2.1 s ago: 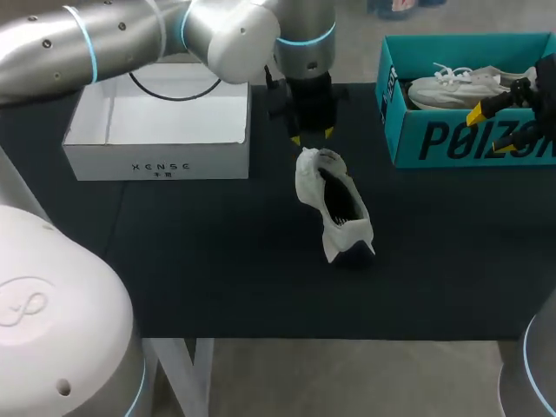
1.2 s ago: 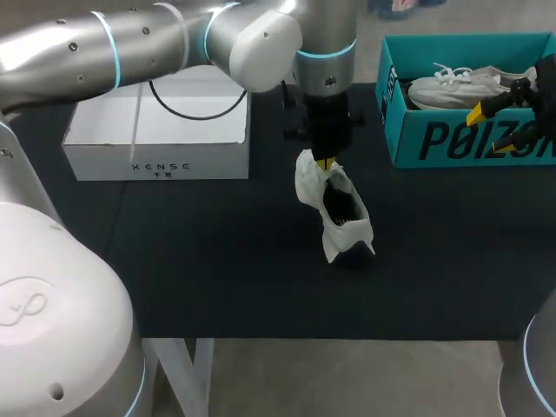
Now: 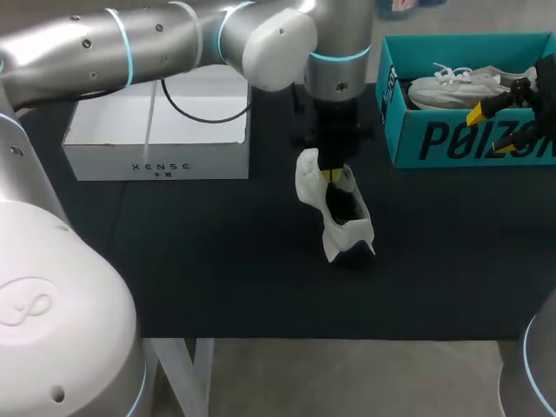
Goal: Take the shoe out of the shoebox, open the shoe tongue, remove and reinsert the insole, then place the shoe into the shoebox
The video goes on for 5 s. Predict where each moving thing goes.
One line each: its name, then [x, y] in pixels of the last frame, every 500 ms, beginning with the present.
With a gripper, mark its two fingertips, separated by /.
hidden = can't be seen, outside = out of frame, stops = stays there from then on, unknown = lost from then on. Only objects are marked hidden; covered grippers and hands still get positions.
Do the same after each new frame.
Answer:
robot's left gripper: [329, 179]/[329, 179] [323, 160]/[323, 160] [329, 174]/[329, 174] [332, 170]/[332, 170] [332, 189]/[332, 189] [337, 170]/[337, 170] [334, 175]/[334, 175] [334, 186]/[334, 186] [352, 191]/[352, 193] [347, 200]/[363, 222] [353, 217]/[369, 249]

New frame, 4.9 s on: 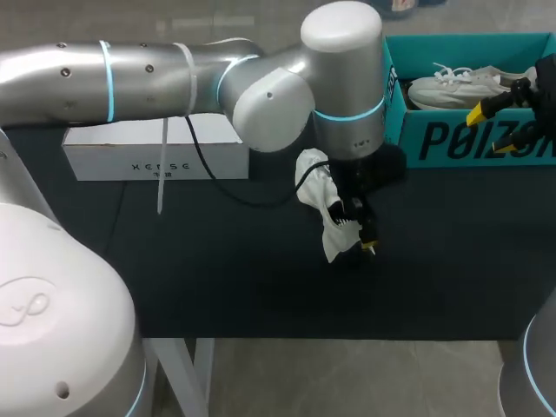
white sneaker: [335, 207] [335, 207] [339, 202] [343, 196] [345, 188] [344, 172] [338, 176] [307, 160] [268, 132] [260, 126] [212, 121]
robot's left gripper: [351, 213]/[368, 245] [352, 232]/[365, 263] [354, 248]/[358, 258] [350, 247]/[349, 252] [344, 236]/[342, 241] [300, 198]/[295, 201] [287, 194]/[281, 195] [240, 169]/[234, 169] [189, 135]/[182, 134] [185, 134]/[177, 134] [134, 117]/[126, 116]

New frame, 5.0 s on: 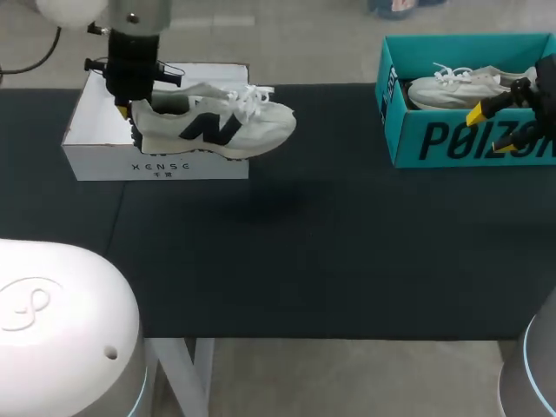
white sneaker: [212, 121] [162, 83] [155, 86] [161, 94] [161, 110] [161, 126] [161, 136] stops
robot's left gripper: [134, 117]/[126, 116] [85, 80]/[78, 79] [82, 81]/[76, 80] [95, 99]/[89, 98] [97, 120]/[91, 119] [104, 132]/[93, 130] [114, 105]/[74, 102] [129, 89]/[87, 97] [157, 75]/[117, 85] [173, 66]/[133, 77] [169, 82]/[129, 93]
robot's right gripper: [467, 123]/[491, 146] [467, 123]/[491, 146] [467, 123]/[491, 146] [467, 123]/[491, 146] [467, 123]/[491, 146] [467, 123]/[491, 146] [467, 123]/[491, 146] [473, 107]/[497, 126] [477, 86]/[512, 90] [487, 78]/[527, 79] [496, 69]/[535, 68]

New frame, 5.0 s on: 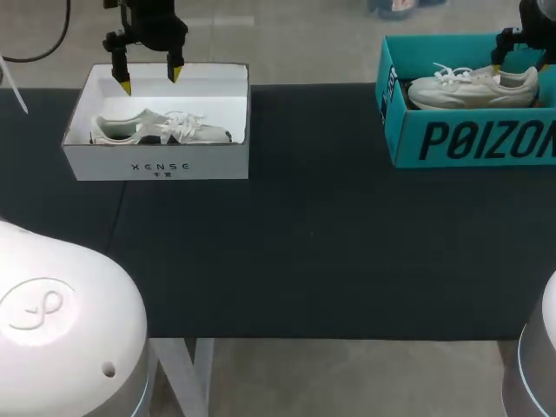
white sneaker: [473, 93] [473, 93] [473, 93] [473, 93] [473, 93] [477, 77] [478, 60] [469, 47] [455, 52] [452, 66] [424, 94]
robot's left gripper: [169, 82]/[129, 93] [166, 86]/[128, 99] [174, 87]/[136, 99] [178, 85]/[141, 96] [180, 85]/[143, 96] [181, 88]/[144, 99] [180, 90]/[143, 101] [177, 94]/[138, 105] [181, 95]/[141, 105] [177, 98]/[136, 108] [156, 112]/[116, 126]
robot's right gripper: [496, 69]/[535, 68] [501, 67]/[540, 69] [511, 74]/[549, 75] [508, 92]/[545, 95] [516, 99]/[540, 101] [531, 95]/[536, 96] [533, 70]/[538, 71] [524, 56]/[530, 57] [517, 54]/[524, 54] [517, 66]/[524, 66] [506, 85]/[513, 84]

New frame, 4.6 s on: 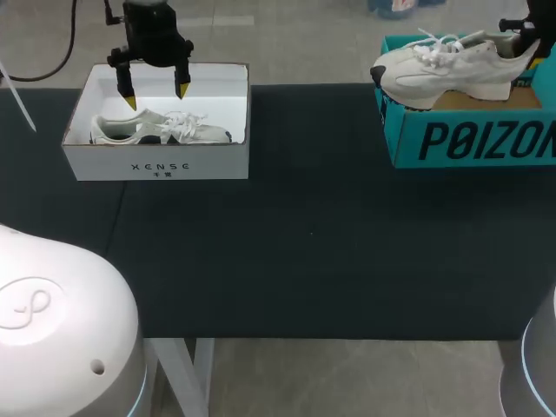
white sneaker: [452, 69] [418, 100] [383, 132] [349, 163] [323, 193] [296, 222] [296, 228] [309, 232] [315, 235] stops
robot's left gripper: [176, 98]/[135, 108] [152, 117]/[112, 131] [142, 115]/[100, 131] stops
robot's right gripper: [517, 66]/[524, 66] [500, 93]/[507, 93] [448, 126]/[456, 126] [429, 158]/[436, 159] [398, 199]/[405, 200] [372, 228]/[379, 229] [366, 231]/[372, 231] [384, 229]/[390, 229] [362, 215]/[399, 211] [356, 194]/[403, 178] [371, 197]/[407, 169]

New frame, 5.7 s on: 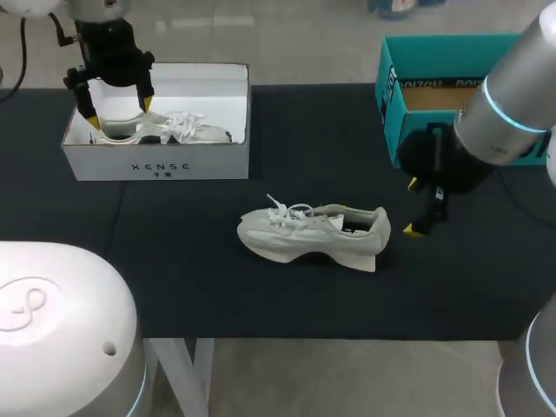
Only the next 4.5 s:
robot's right gripper: [410, 232]/[414, 193] [403, 226]/[402, 194] [401, 227]/[398, 197] [398, 227]/[396, 195] [393, 246]/[400, 212] [374, 255]/[385, 222] [365, 257]/[372, 226] [371, 252]/[373, 223] stops

